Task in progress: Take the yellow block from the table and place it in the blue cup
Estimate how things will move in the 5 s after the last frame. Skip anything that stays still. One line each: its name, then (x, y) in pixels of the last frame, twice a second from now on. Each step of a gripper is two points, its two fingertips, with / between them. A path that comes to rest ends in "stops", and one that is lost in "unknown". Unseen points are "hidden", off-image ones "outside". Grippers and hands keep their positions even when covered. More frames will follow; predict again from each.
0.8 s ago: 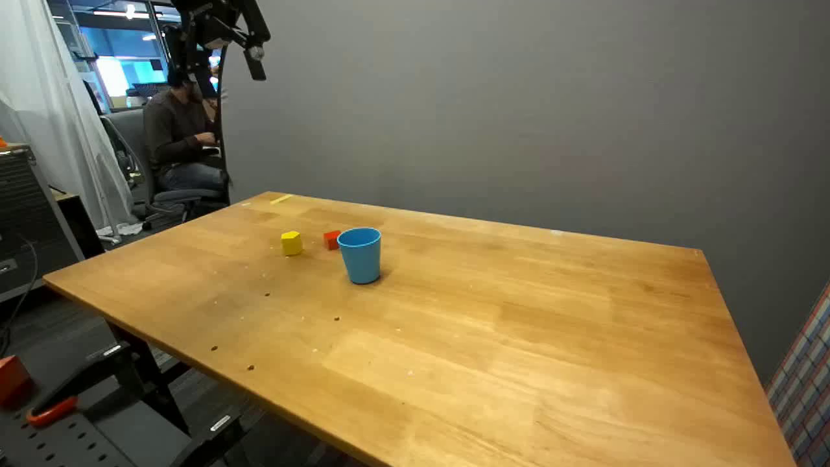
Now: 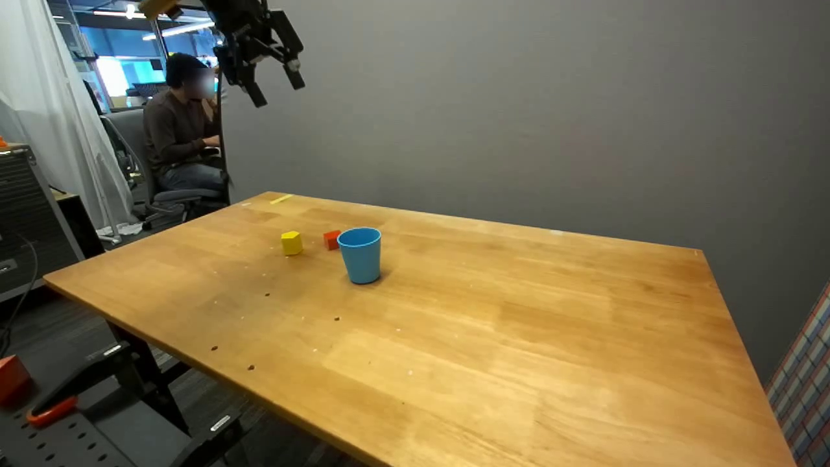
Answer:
yellow block: (292, 243) (292, 243) (292, 243) (292, 243) (292, 243) (294, 243) (306, 228) (323, 224) (339, 220) (349, 218) hidden
gripper: (299, 87)/(264, 105) (324, 175)/(292, 177) (317, 216)/(290, 209) (317, 230)/(294, 224) (310, 249)/(290, 243) (304, 252)/(295, 248) (319, 235)/(314, 233) (352, 192)/(351, 190) (360, 223)/(361, 219) stops

